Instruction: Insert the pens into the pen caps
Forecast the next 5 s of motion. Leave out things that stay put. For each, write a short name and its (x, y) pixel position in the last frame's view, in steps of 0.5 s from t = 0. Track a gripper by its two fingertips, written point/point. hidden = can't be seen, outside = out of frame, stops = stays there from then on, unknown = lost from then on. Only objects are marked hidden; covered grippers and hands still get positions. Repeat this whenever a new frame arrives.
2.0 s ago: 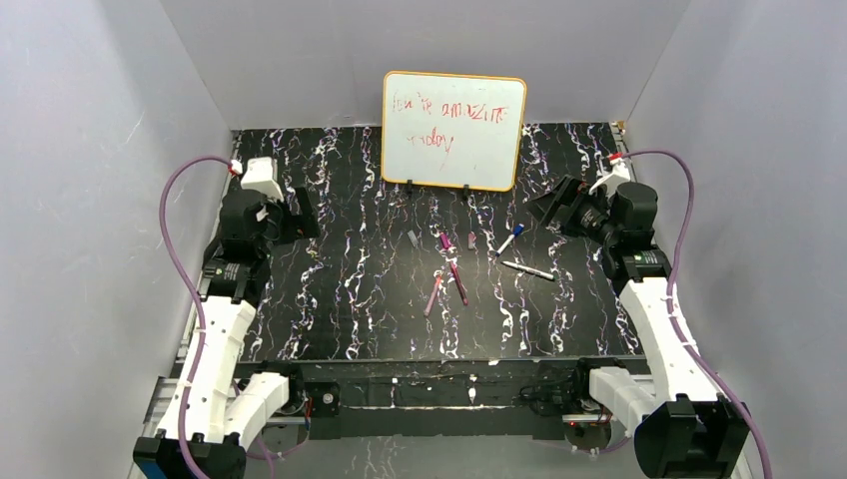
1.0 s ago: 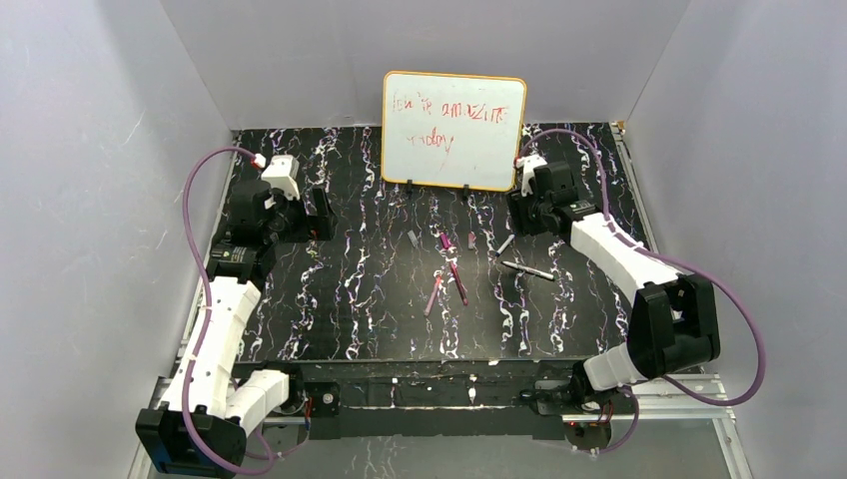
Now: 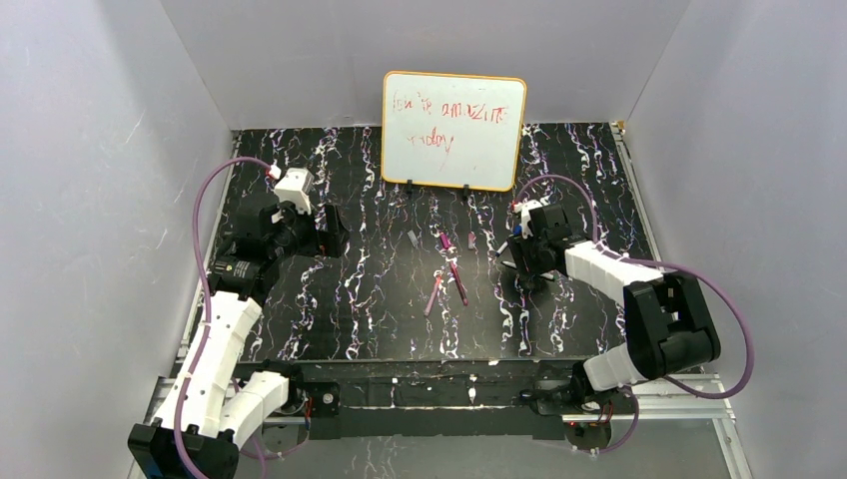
white pen: (528, 270) (528, 271) (525, 274) hidden (454, 206) (396, 217) (382, 221) (382, 220) (382, 225) (380, 236) (380, 237)
robot's left gripper: (313, 228)/(350, 233) (311, 229)/(350, 234) (311, 231)/(349, 235) (345, 243)/(375, 247) (386, 232)/(409, 239) (396, 227)/(411, 230) (401, 230)/(408, 232) (403, 239)/(405, 239) (400, 247)/(402, 247) (397, 258)/(399, 258) (396, 260)/(398, 260)
robot's right gripper: (521, 270)/(543, 262) (521, 266)/(529, 263) (521, 264)/(523, 263) (510, 223)/(512, 223) (428, 205)/(429, 204) (390, 206)/(391, 205) (381, 210)/(382, 209) (382, 208)/(384, 207) (395, 207)/(415, 204) (489, 217)/(507, 230) (482, 237)/(499, 248)

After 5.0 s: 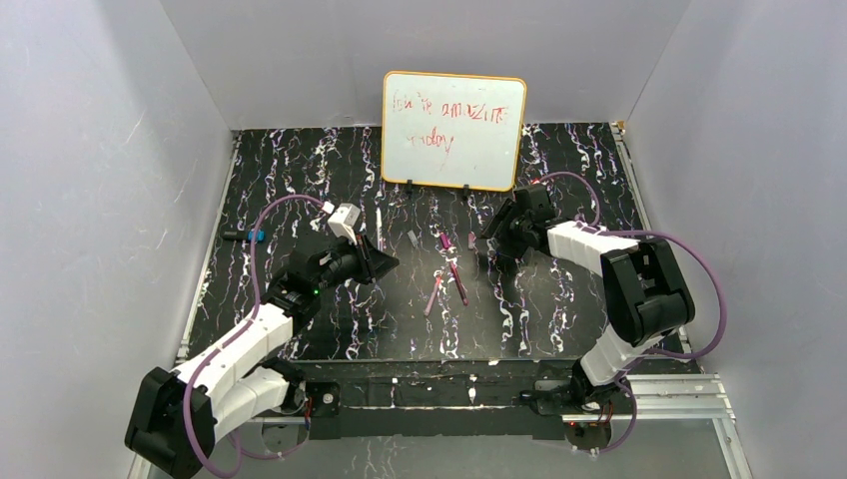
white pen: (380, 237) (380, 239) (380, 241) (379, 241) (378, 241) (369, 245) (364, 248) stops
white marker with blue cap: hidden hidden (520, 239) (512, 228) hidden hidden hidden (532, 218) hidden hidden hidden
robot's left gripper: (396, 259)/(398, 260) (395, 261)/(397, 262) (395, 263)/(397, 263) (395, 264)/(397, 265) (392, 267)/(394, 267) (382, 266)/(384, 267) (374, 271)/(377, 272) stops
robot's right gripper: (481, 235)/(498, 247) (494, 237)/(510, 250) (504, 227)/(519, 240) (495, 211)/(509, 223) (512, 204)/(525, 216) (430, 197)/(440, 195) (419, 233)/(427, 229) (411, 231)/(419, 227) (413, 232)/(422, 228) (438, 216)/(447, 213) (446, 231)/(454, 228)

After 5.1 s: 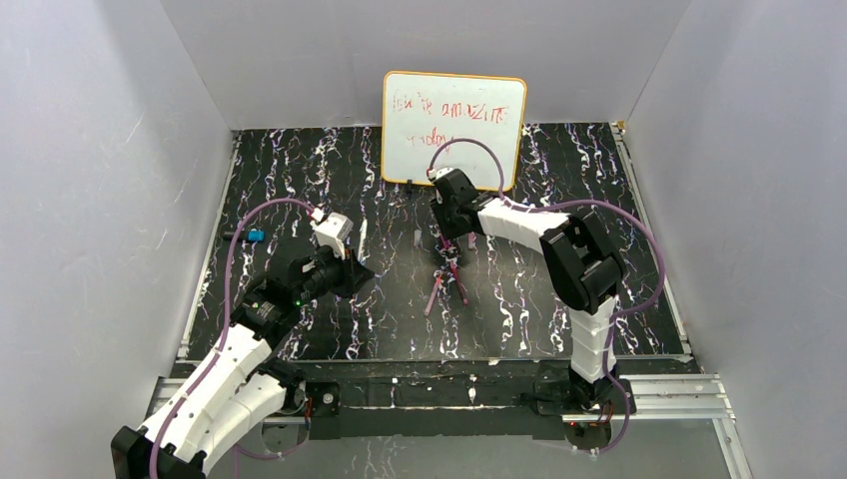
white pen: (361, 247) (361, 247) (361, 247) (361, 247) (362, 247) (372, 243) (379, 240) stops
magenta pen cap: (445, 241) (445, 241) (445, 241) (445, 241) hidden (426, 192) (403, 185) (381, 188) (380, 196) stops
robot's left gripper: (371, 271)/(373, 272) (371, 271)/(373, 272) (371, 271)/(373, 272) (371, 271)/(373, 272) (372, 272)/(374, 273) (389, 266)/(391, 267) (399, 263)/(401, 265) stops
robot's right gripper: (444, 233)/(452, 230) (441, 237)/(449, 233) (443, 236)/(447, 235) (442, 236)/(446, 234) (438, 218)/(442, 217) (422, 178)/(426, 177) (392, 166)/(395, 165) (373, 175)/(376, 173) (376, 185)/(379, 184) stops

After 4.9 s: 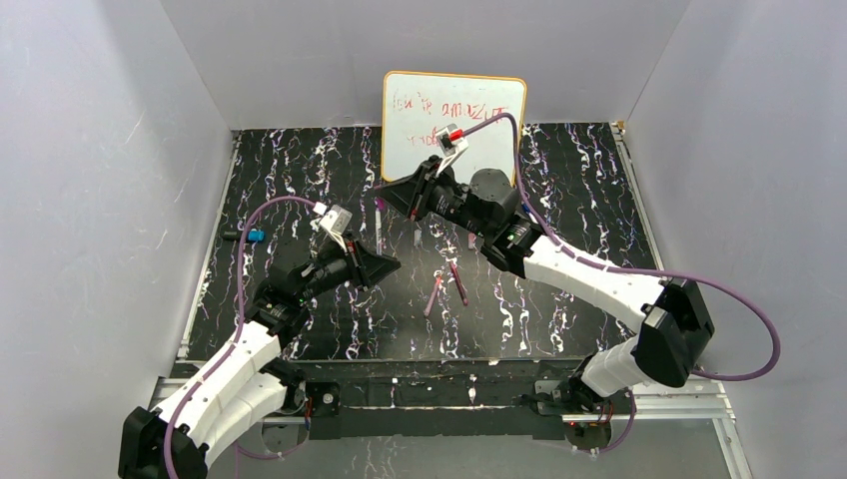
robot's left gripper: (399, 261)/(400, 262) (398, 261)/(400, 262) (398, 261)/(400, 262) (398, 262)/(400, 263) (396, 264)/(398, 265) (393, 261)/(395, 262) (390, 256)/(392, 257) (384, 249)/(387, 251) (382, 240)/(385, 242) (384, 248)/(386, 250) (384, 249)/(386, 251)
robot's right gripper: (376, 188)/(379, 186) (373, 187)/(376, 185) (371, 183)/(373, 181) (371, 184)/(373, 183) (373, 192)/(376, 190) (378, 195)/(380, 194) (379, 198)/(381, 196) (380, 199)/(382, 198) (370, 216)/(378, 210) (368, 199)/(385, 190) (359, 196)/(375, 187)

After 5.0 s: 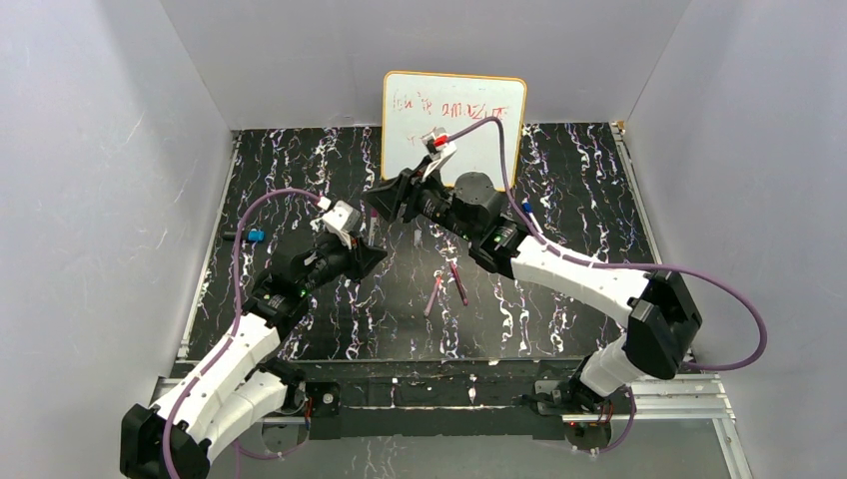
white pen: (371, 233) (371, 233) (372, 233) (371, 223) (369, 213) (367, 208) (365, 209) (364, 222) (362, 246) (359, 250) hidden
magenta pen cap: (373, 206) (372, 206) (374, 206) (375, 197) (374, 186) (371, 182) (368, 183) (367, 197) (369, 222) hidden hidden
robot's left gripper: (384, 249)/(386, 251) (384, 249)/(386, 250) (385, 248)/(387, 250) (382, 233)/(385, 235) (378, 221)/(380, 223) (374, 217)/(377, 219) (374, 215)/(377, 216) (370, 227)/(373, 228) (368, 259)/(371, 260) (353, 279)/(356, 279) (348, 275)/(363, 276)
robot's right gripper: (362, 193)/(378, 184) (358, 195)/(367, 189) (362, 193)/(364, 192) (364, 178)/(365, 177) (363, 168)/(364, 167) (360, 166)/(362, 165) (359, 163)/(360, 162) (351, 205)/(382, 194) (437, 169)/(472, 172) (467, 182)/(502, 187) (472, 187)/(508, 190)

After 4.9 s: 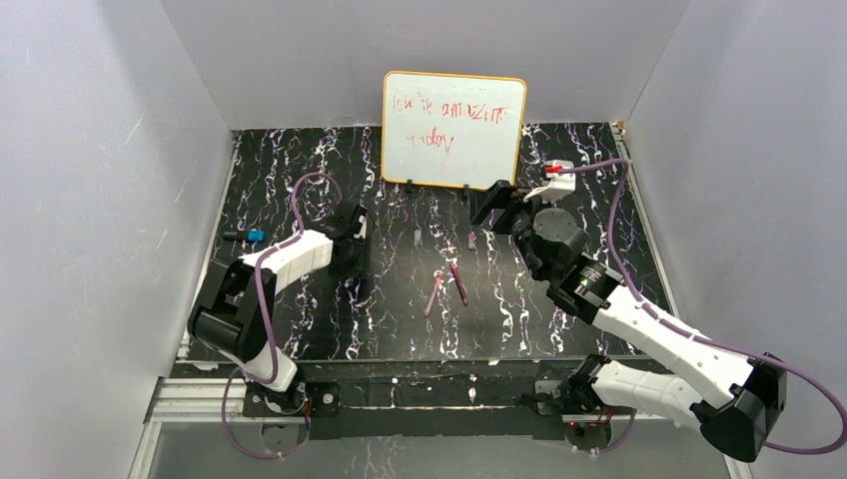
light pink pen: (433, 295) (433, 295) (433, 295) (433, 295) (433, 295) (433, 295) (433, 295) (432, 295) (431, 295) (425, 280) (402, 230)
robot's left gripper: (346, 275)/(361, 276) (364, 241)/(379, 243) (412, 273)/(425, 280) (364, 271)/(381, 273) (347, 268)/(366, 272) (340, 264)/(360, 268) (339, 262)/(359, 267) (340, 261)/(360, 265) (344, 262)/(363, 267) (375, 267)/(389, 274) (400, 257)/(408, 262)
robot's right gripper: (472, 188)/(508, 191) (469, 199)/(506, 200) (488, 209)/(525, 212) (455, 257)/(487, 260) (406, 262)/(431, 272) (421, 283)/(440, 290) (424, 280)/(438, 286) (430, 285)/(444, 290) (434, 290)/(435, 290) (426, 263)/(427, 263) (398, 215)/(400, 216)

